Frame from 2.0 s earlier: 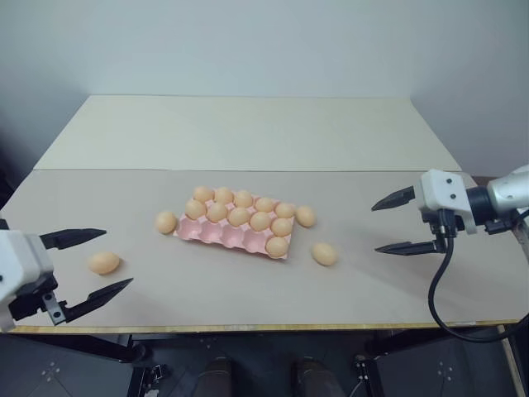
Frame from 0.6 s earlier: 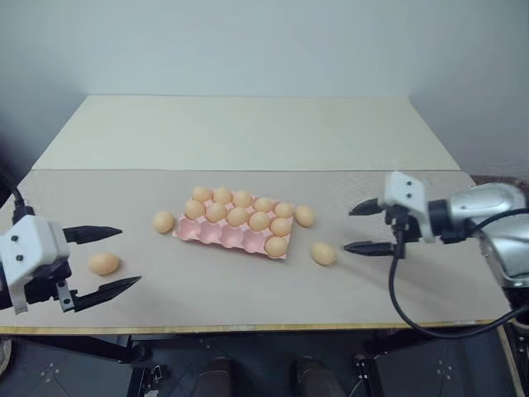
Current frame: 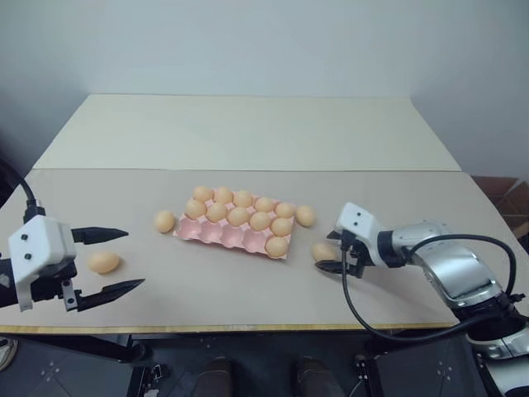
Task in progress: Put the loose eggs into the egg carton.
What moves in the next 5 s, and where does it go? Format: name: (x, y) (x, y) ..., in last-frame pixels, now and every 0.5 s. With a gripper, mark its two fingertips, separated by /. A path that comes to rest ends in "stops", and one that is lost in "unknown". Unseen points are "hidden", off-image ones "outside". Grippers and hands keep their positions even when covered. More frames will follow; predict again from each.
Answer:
beige egg: (324, 254) (323, 253) (275, 213) (246, 227) (255, 239) stops
beige egg: (305, 216) (305, 216) (305, 216) (305, 216) hidden (305, 216) (305, 216) (305, 216) (305, 216) (309, 209) (313, 199)
left gripper: (129, 234)/(145, 280) (128, 239)/(144, 285) (120, 253)/(136, 298) (121, 261)/(137, 305) (119, 257)/(136, 302) (115, 249)/(132, 292) (116, 247)/(134, 291) (121, 243)/(140, 288) (123, 246)/(140, 291) (122, 252)/(139, 297) (121, 255)/(139, 299)
right gripper: (326, 237)/(314, 264) (324, 241)/(316, 258) (275, 203)/(265, 222) (248, 216)/(238, 237) (260, 213)/(249, 243) (355, 213)/(345, 244) (360, 215)/(351, 246) (351, 200)/(341, 228) (317, 198)/(306, 224) (315, 196)/(303, 217) (318, 192)/(307, 208)

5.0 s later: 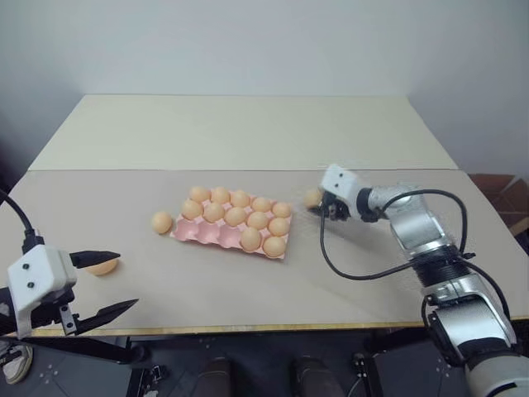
beige egg: (313, 199) (285, 203) (254, 218) (224, 233) (222, 234) (223, 235) (225, 235) (226, 234) stops
beige egg: (101, 264) (98, 266) (97, 267) (96, 267) (94, 268) (95, 268) (97, 266) (99, 264) (103, 262) (115, 243) (184, 219)
left gripper: (121, 255)/(139, 299) (121, 256)/(139, 301) (121, 258)/(139, 302) (121, 261)/(140, 304) (107, 264)/(129, 305) (91, 264)/(118, 303) (71, 255)/(103, 288) (83, 244)/(110, 271) (108, 249)/(129, 267) (127, 230)/(140, 243) (197, 207)/(206, 222)
right gripper: (318, 192)/(307, 208) (287, 188)/(275, 213) (254, 198)/(244, 228) (222, 207)/(212, 244) (265, 226)/(266, 268) (278, 234)/(282, 277) (279, 234)/(281, 276) (280, 236)/(279, 277) (288, 235)/(284, 275) (293, 231)/(285, 270) (303, 227)/(290, 267)

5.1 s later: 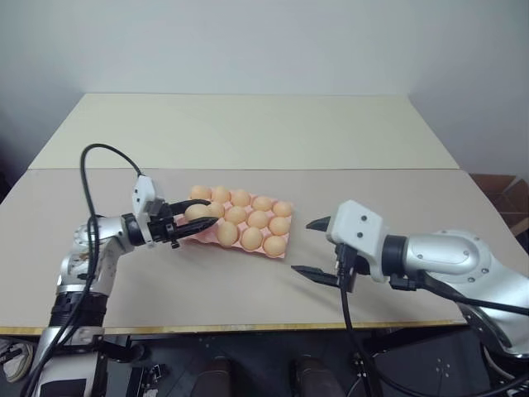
beige egg: (198, 214) (205, 222) (206, 230) stops
beige egg: hidden hidden (164, 221) (164, 221) (164, 221) (164, 221) (163, 221) (160, 220) (150, 218) (161, 207) (183, 213)
left gripper: (211, 203)/(219, 218) (204, 199)/(215, 221) (178, 199)/(196, 228) (99, 225)/(129, 251) (108, 217)/(139, 236) (146, 197)/(174, 211) (154, 198)/(181, 213) (151, 208)/(176, 221) (142, 209)/(165, 216) (158, 198)/(181, 209) (185, 197)/(200, 214)
right gripper: (305, 227)/(291, 266) (312, 227)/(295, 265) (313, 227)/(297, 265) (304, 228)/(293, 267) (306, 224)/(295, 264) (312, 221)/(299, 260) (317, 222)/(301, 260) (317, 222)/(302, 260) (317, 222)/(301, 260) (317, 220)/(300, 256) (318, 218)/(299, 254)

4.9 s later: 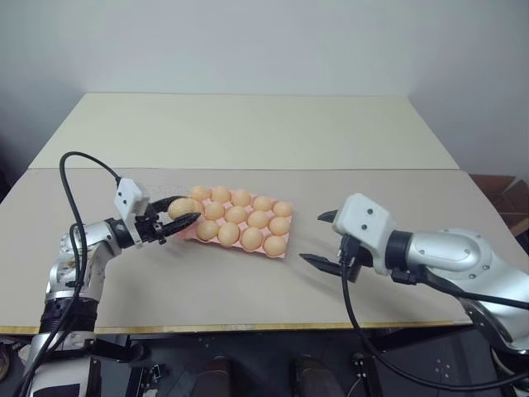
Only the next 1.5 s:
beige egg: (183, 210) (186, 227) stops
left gripper: (187, 198)/(201, 213) (179, 192)/(198, 214) (127, 210)/(148, 242) (88, 224)/(114, 263)
right gripper: (317, 218)/(299, 254) (318, 219)/(300, 256) (336, 224)/(325, 263) (350, 226)/(347, 267)

